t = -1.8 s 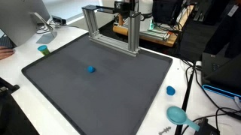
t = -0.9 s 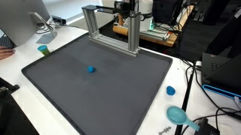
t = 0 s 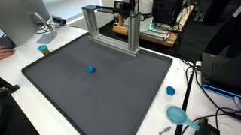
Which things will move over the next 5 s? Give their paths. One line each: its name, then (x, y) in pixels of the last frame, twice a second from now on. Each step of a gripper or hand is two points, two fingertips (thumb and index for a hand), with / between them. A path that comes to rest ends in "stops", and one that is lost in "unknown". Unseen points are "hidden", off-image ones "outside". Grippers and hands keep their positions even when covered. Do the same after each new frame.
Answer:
gripper: outside outside outside/(124, 1) (112, 2)/(124, 4) (111, 2)/(123, 4) (113, 2)/(125, 4) (115, 2)/(127, 4) (116, 3)/(128, 5) (115, 4)/(124, 6) (116, 4)/(123, 7) (116, 7)/(123, 10)

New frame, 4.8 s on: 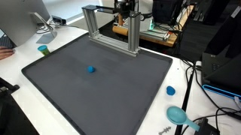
wooden roller with handle: (120, 27) (120, 27) (120, 27) (120, 27) (120, 27) (121, 27) (120, 27) (120, 27) (118, 25) (115, 25) (103, 35)
human hand: (7, 47)/(13, 50) (7, 47)/(13, 50) (7, 47)/(13, 50) (7, 47)/(13, 50) (7, 47)/(13, 50) (6, 47)/(11, 50) (1, 48)/(4, 49) outside outside outside outside
gripper: (116, 6)/(124, 9) (115, 7)/(124, 10) (113, 5)/(125, 10) (116, 8)/(124, 11) (116, 8)/(123, 9) (116, 8)/(123, 8) (116, 8)/(127, 9) (117, 8)/(123, 9) (117, 8)/(123, 9) outside (95, 8)/(103, 10)

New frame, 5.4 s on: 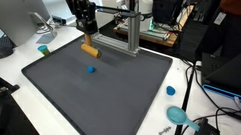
wooden roller with handle: (90, 47) (90, 52) (88, 60) (86, 60) (87, 62) (87, 64) (86, 64) (90, 63) (98, 58) (97, 59) (94, 62)
blue play dough: (91, 69) (91, 69) (91, 69) (91, 69) (91, 69) hidden hidden hidden (98, 60) (97, 62) (95, 66)
gripper: (82, 26)/(89, 29) (83, 32)/(89, 35) (78, 43)/(82, 45) (77, 42)/(81, 44) (79, 44)/(83, 47) (80, 47)/(84, 50) (80, 48)/(85, 51) (82, 47)/(87, 50) (89, 45)/(94, 48) (88, 45)/(93, 48) (87, 47)/(92, 50)

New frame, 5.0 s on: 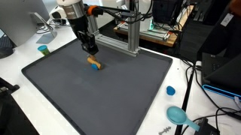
wooden roller with handle: (94, 62) (90, 65) (90, 65) (91, 64) (92, 62) (93, 62) (93, 61) (93, 67) (91, 66) (91, 62) (86, 61)
blue play dough: (95, 66) (92, 70) (92, 70) (93, 69) (94, 67) (95, 68) (95, 69) (95, 73) (94, 71) (93, 68) (89, 69)
gripper: (87, 47)/(92, 50) (83, 48)/(88, 51) (84, 48)/(88, 52) (76, 47)/(79, 51) (85, 46)/(90, 49) (85, 46)/(91, 49) (84, 43)/(90, 45) (85, 50)/(91, 53) (80, 49)/(84, 52) (84, 46)/(90, 49) (77, 42)/(84, 45)

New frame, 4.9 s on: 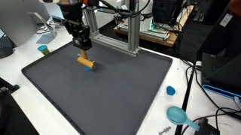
wooden roller with handle: (86, 61) (87, 62) (86, 61) (89, 63) (88, 62) (86, 60) (88, 58) (90, 60) (92, 66) stops
blue play dough: (88, 68) (91, 71) (91, 72) (91, 72) (91, 72) (91, 72) (91, 72) (91, 72) hidden hidden (92, 72)
gripper: (78, 43)/(84, 46) (80, 45)/(86, 48) (79, 44)/(85, 47) (83, 45)/(89, 48) (82, 45)/(86, 49) (79, 39)/(81, 43) (84, 38)/(85, 43) (87, 40)/(87, 46) (90, 46)/(86, 51) (87, 46)/(82, 50) (90, 48)/(86, 53)

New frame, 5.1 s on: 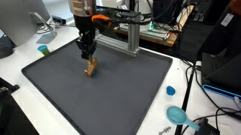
wooden roller with handle: (91, 67) (92, 67) (92, 69) (92, 68) (91, 68) (90, 68) (90, 68) (89, 68) (88, 68) (74, 69) (73, 69)
gripper: (91, 48)/(87, 54) (91, 49)/(88, 54) (92, 51)/(89, 57) (90, 52)/(87, 58) (88, 52)/(84, 58) (86, 52)/(83, 58) (85, 52)/(82, 58) (84, 52)/(81, 58) (82, 52)/(79, 58) (72, 53)/(68, 59) (71, 52)/(66, 57)

